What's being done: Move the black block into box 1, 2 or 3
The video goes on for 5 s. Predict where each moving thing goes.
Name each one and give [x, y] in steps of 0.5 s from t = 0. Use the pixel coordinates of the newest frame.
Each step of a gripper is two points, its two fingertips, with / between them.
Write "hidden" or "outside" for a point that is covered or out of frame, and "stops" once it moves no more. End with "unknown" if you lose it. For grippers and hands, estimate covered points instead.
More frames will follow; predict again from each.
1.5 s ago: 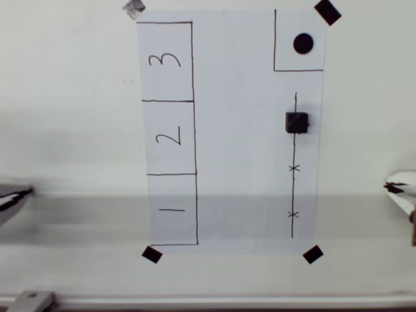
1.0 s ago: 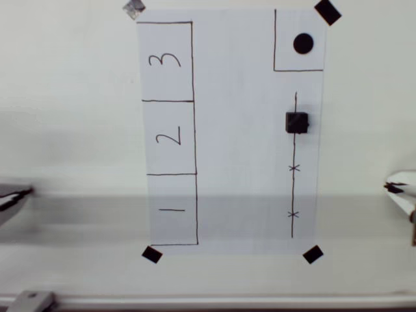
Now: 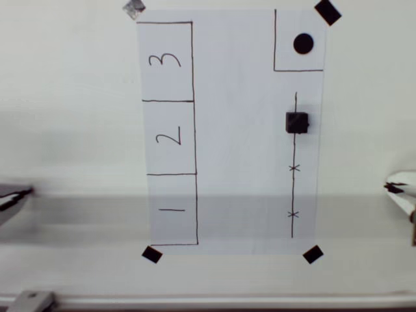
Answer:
gripper: [388, 188]/[388, 188] [388, 188]/[388, 188] [388, 188]/[388, 188] [388, 188]/[388, 188] [388, 188]/[388, 188] [388, 188]/[388, 188] [388, 188]/[388, 188] [388, 190]/[388, 187] [392, 191]/[393, 188] [383, 203]/[384, 186] [343, 190]/[349, 157]

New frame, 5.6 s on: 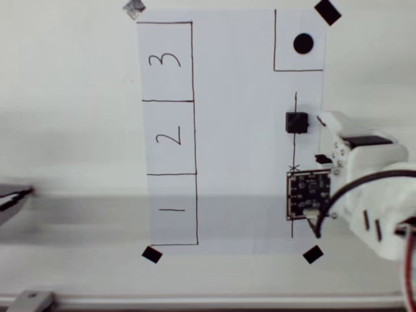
black block: [297, 123] [297, 123] [297, 122] [295, 118] [291, 124] [272, 155] [253, 187] [226, 198] [197, 203] [174, 207] [177, 205]
gripper: [317, 160]/[319, 127] [303, 151]/[304, 117] [299, 140]/[299, 107] [297, 136]/[295, 104] [294, 139]/[292, 118] [291, 146]/[291, 133] [255, 191]/[256, 178] [224, 227]/[223, 214] [194, 226]/[193, 213] [176, 219]/[175, 207] [181, 216]/[180, 204]

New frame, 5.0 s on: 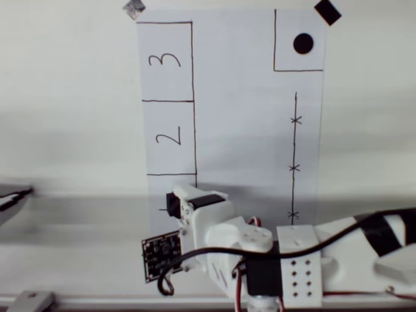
black block: [177, 205] [173, 206] [170, 201] stops
gripper: [181, 216]/[180, 204] [177, 219]/[176, 206] [173, 221]/[171, 191] [173, 227]/[172, 195] [178, 252]/[177, 231] [221, 256]/[221, 256] [289, 236]/[289, 236] [333, 221]/[333, 221] [346, 208]/[346, 208] [346, 203]/[346, 203] [361, 194]/[361, 194]

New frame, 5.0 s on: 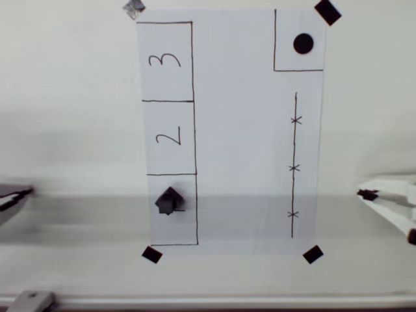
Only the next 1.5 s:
gripper: [361, 194]/[361, 194] [388, 188]/[388, 188] stops

